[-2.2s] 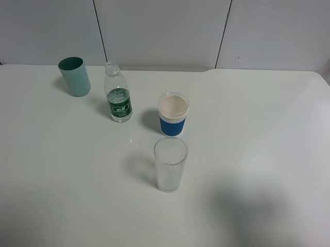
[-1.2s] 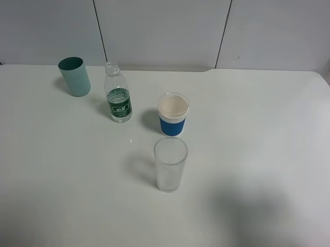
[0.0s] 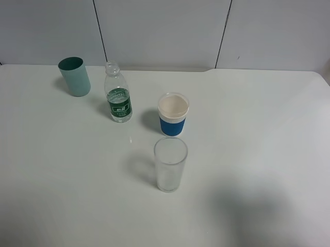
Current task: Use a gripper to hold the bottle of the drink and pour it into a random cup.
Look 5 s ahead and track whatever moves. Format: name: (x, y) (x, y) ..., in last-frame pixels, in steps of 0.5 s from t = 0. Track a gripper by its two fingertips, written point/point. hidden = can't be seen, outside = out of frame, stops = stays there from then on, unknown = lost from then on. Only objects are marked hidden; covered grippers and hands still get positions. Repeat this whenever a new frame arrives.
black gripper: outside outside outside outside outside outside outside outside (57, 119)/(34, 89) (80, 112)/(57, 84) (98, 104)/(75, 78)

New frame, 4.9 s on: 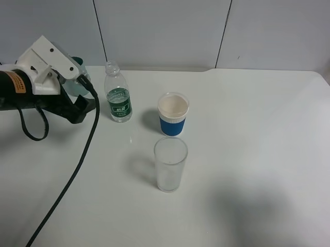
clear plastic bottle with green label: (118, 94) (118, 94) (118, 94) (118, 94) (118, 94) (119, 94) (120, 94) (121, 95) (117, 86) (112, 78) (111, 74)
black gripper: (96, 103)/(73, 77) (109, 109)/(87, 83) (123, 115)/(100, 89) (135, 105)/(111, 83) (140, 101)/(116, 81) (139, 100)/(117, 83) (139, 99)/(117, 85) (138, 98)/(118, 86) (133, 91)/(113, 78) (128, 84)/(108, 70) (128, 81)/(108, 65)

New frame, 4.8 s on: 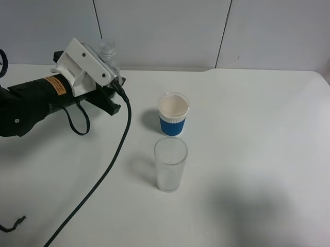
clear plastic bottle with green label: (110, 73) (113, 76) (116, 79) (118, 80) (117, 81) (117, 94) (115, 97) (117, 104) (119, 109) (119, 109) (119, 112)
black gripper: (125, 80)/(105, 65) (131, 84)/(113, 64) (137, 88)/(121, 64) (139, 91)/(126, 63) (134, 93)/(126, 63) (133, 104)/(133, 74) (126, 107)/(127, 77) (126, 113)/(128, 84) (124, 120)/(127, 91) (123, 121)/(126, 91) (122, 124)/(127, 94)

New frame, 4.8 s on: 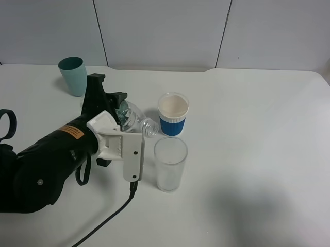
clear plastic bottle with green label: (119, 113) (120, 111) (123, 112) (126, 112) (129, 111) stops
black gripper: (123, 124)/(127, 95) (122, 123)/(127, 94) (125, 124)/(131, 96) (128, 124)/(135, 95) (131, 122)/(140, 93) (134, 121)/(143, 92) (133, 120)/(144, 92) stops

